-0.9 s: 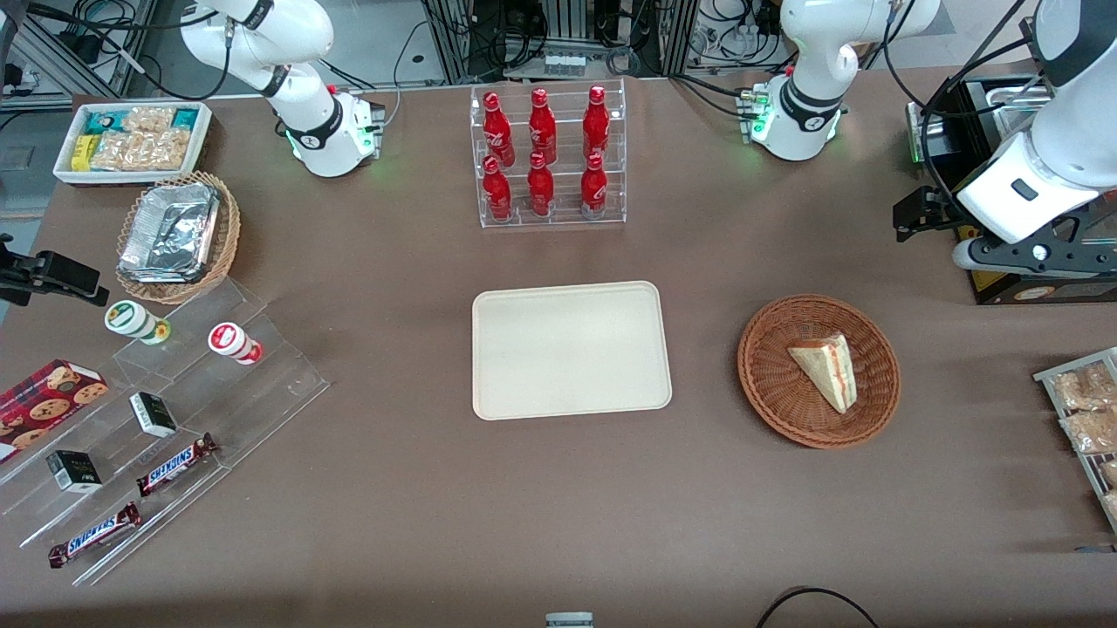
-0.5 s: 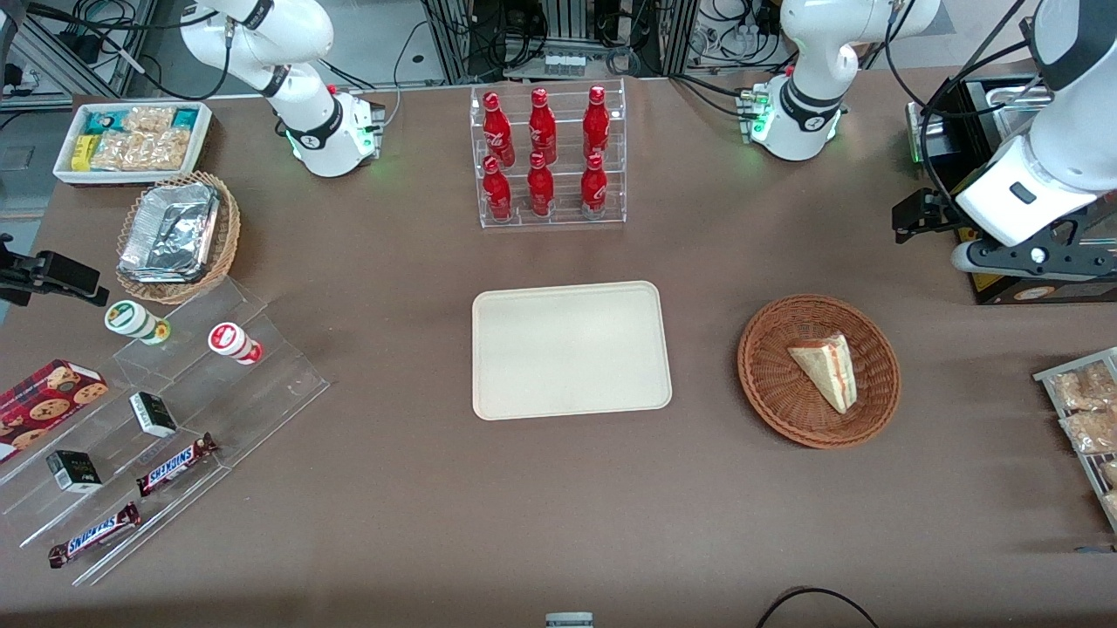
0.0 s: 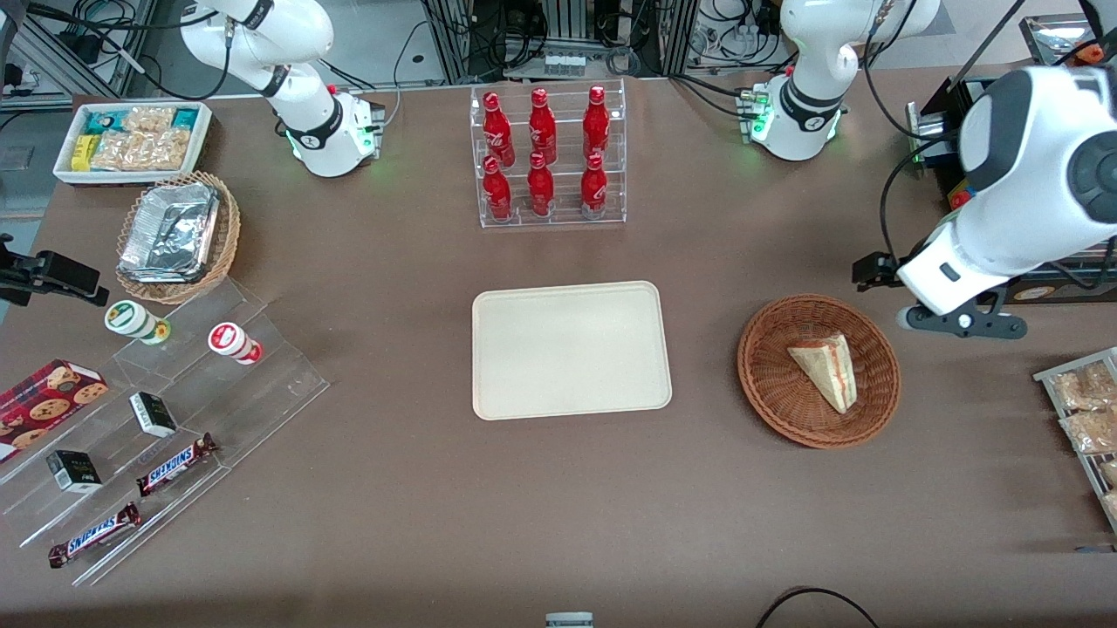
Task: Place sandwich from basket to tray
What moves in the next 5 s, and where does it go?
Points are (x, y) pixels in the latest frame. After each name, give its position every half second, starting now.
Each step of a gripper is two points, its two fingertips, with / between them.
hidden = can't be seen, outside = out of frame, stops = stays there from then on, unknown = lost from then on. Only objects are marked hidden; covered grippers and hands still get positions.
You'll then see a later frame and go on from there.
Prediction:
triangular sandwich: (827, 370) (827, 370) (827, 370) (827, 370) (827, 370) (827, 370) (824, 364) (811, 360) (745, 361) (664, 353) (606, 348)
gripper: (862, 287)/(926, 293) (829, 320)/(885, 326) (834, 333)/(886, 326) (830, 356)/(864, 325) (820, 367)/(851, 336) (815, 366)/(837, 344) (815, 354)/(825, 346) (812, 345)/(819, 340) (744, 341)/(752, 338) (657, 327)/(666, 325) (602, 326)/(610, 324)

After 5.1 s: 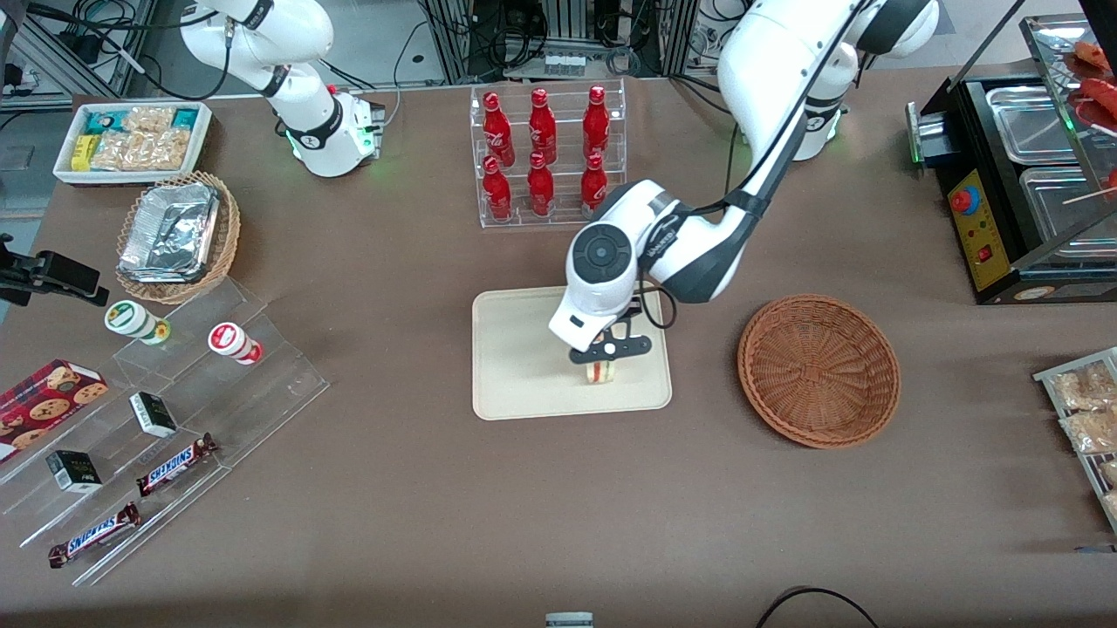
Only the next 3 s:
triangular sandwich: (599, 347) (576, 346) stops
gripper: (596, 325)/(604, 323) (571, 327)/(579, 325) (569, 334)/(576, 332) (563, 339)/(580, 334) (544, 338)/(592, 323) (592, 336)/(648, 324) (701, 352)/(762, 345)

